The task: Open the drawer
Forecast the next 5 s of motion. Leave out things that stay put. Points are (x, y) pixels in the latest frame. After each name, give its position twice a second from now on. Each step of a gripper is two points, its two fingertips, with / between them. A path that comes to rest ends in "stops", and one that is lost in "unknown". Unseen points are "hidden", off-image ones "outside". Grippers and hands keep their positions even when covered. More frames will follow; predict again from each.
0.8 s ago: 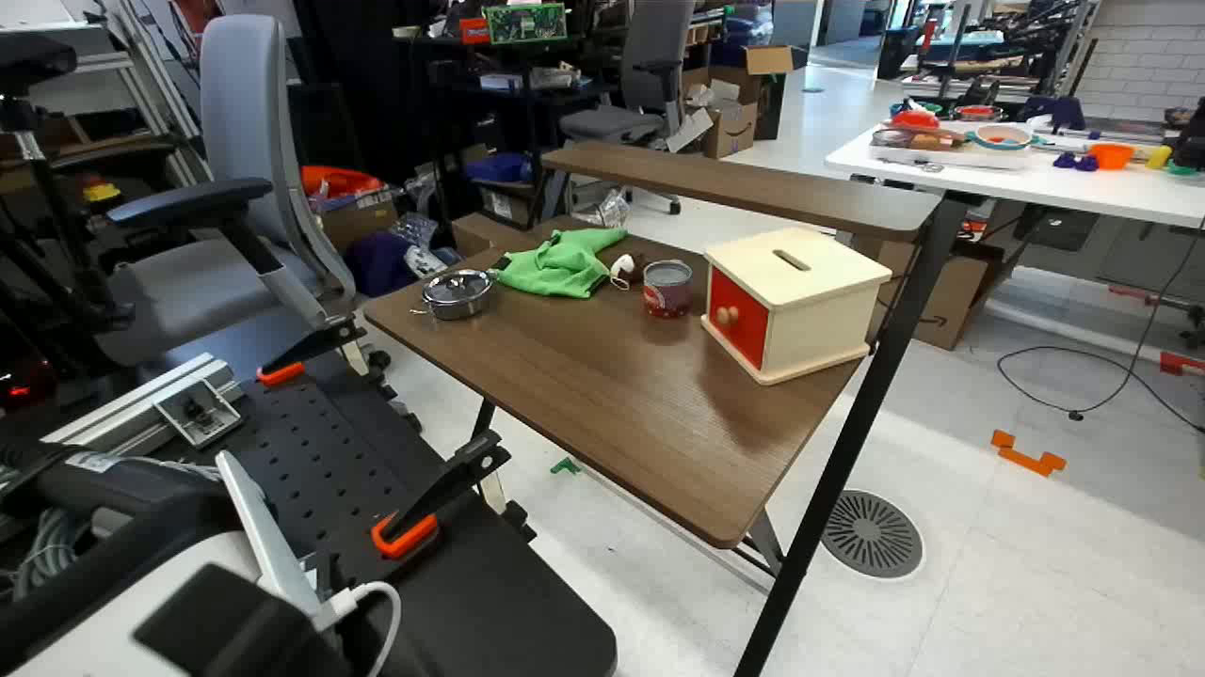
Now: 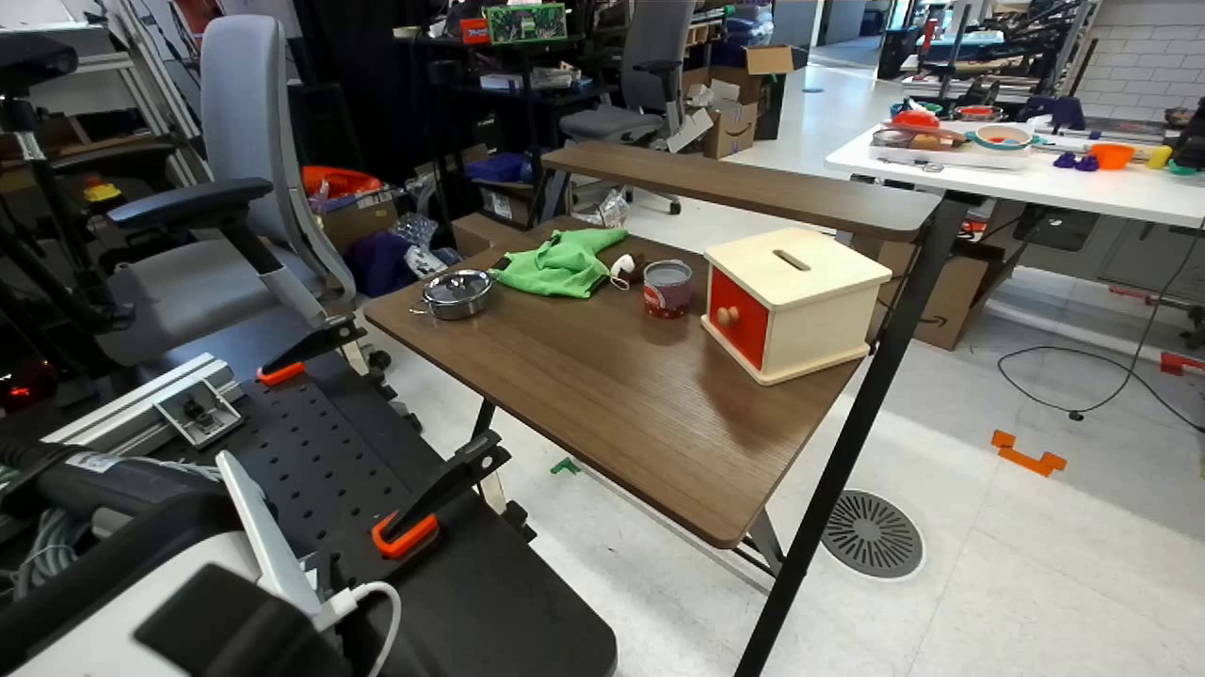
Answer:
gripper: outside outside (573, 151)/(475, 144) (640, 258)/(554, 233) (690, 288)/(619, 259) (730, 322)/(662, 292) (751, 337)/(687, 304) (748, 353)/(687, 320) (737, 338)/(681, 304) (738, 329)/(687, 292) (741, 338)/(702, 308)

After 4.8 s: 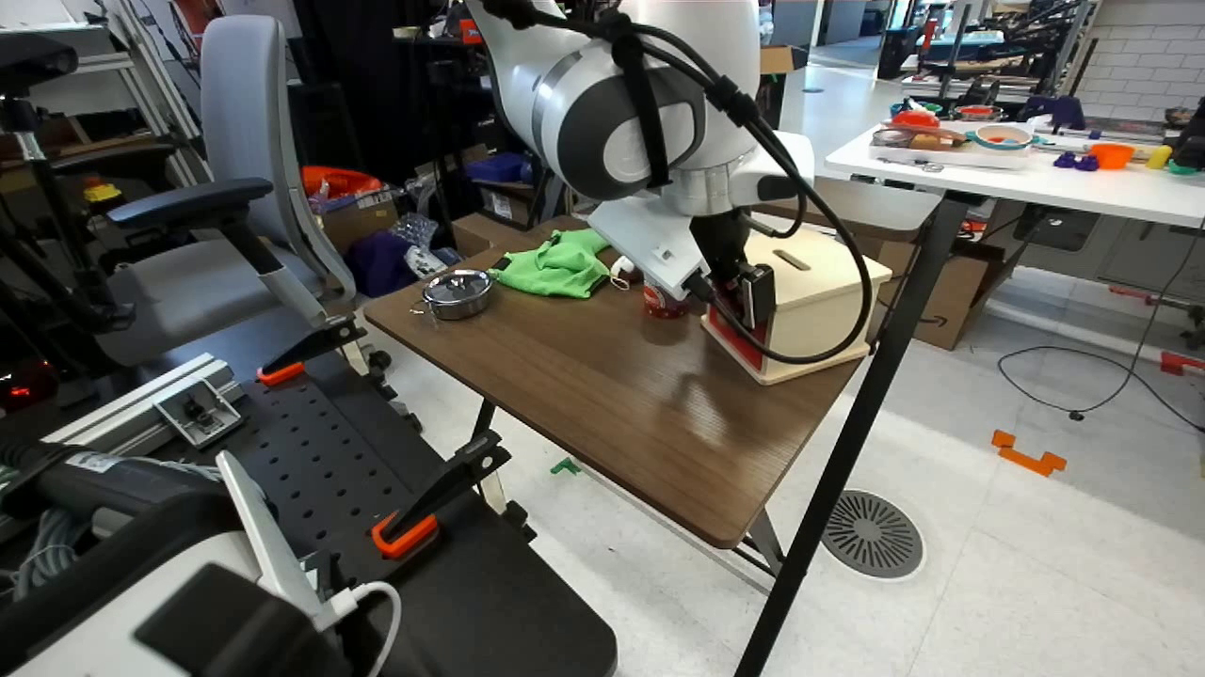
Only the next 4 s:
wooden drawer with red front: (783, 307) (783, 307) (783, 307) (780, 307) (765, 312) (747, 319) (739, 323) stops
gripper: (743, 332)/(693, 295) (734, 337)/(712, 320) (730, 333)/(716, 323) (727, 335)/(713, 325) (706, 342)/(692, 333) (685, 351)/(671, 342) (677, 356)/(663, 346) (671, 363)/(654, 352) (621, 428)/(579, 394)

